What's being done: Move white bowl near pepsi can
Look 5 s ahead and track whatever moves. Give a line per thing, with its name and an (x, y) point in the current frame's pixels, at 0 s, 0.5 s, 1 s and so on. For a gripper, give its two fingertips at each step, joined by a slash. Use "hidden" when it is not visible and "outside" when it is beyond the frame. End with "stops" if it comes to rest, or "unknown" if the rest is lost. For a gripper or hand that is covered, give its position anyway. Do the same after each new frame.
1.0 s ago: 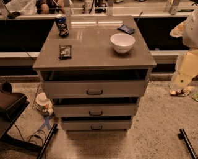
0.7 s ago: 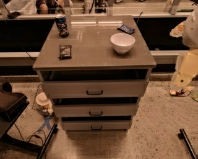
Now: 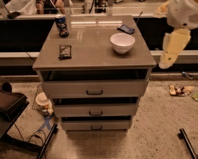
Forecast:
robot gripper with yellow fingers: (164, 67)/(163, 59) (154, 54)/(154, 45) (151, 53)/(151, 43) (148, 53)/(146, 40) (144, 56)/(141, 40) (139, 59)/(137, 40) (135, 62)/(132, 43) (130, 64)/(128, 44) (126, 63)/(126, 46) (125, 58)/(125, 50) (124, 55)/(124, 51)

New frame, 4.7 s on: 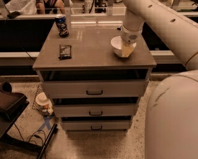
white bowl: (123, 46) (122, 45) (121, 44) (121, 25) (120, 17) (115, 15) (100, 14) (87, 18) (82, 24) (80, 27) (79, 28)
robot gripper with yellow fingers: (124, 57)/(124, 52) (123, 54)/(123, 50) (123, 52)/(123, 49) (123, 33)/(123, 31) (123, 26)/(123, 24) (118, 24)/(118, 22) (103, 25)/(103, 22) (91, 28)/(90, 25) (86, 35)/(85, 32) (84, 39)/(84, 36) (84, 40)/(83, 34)

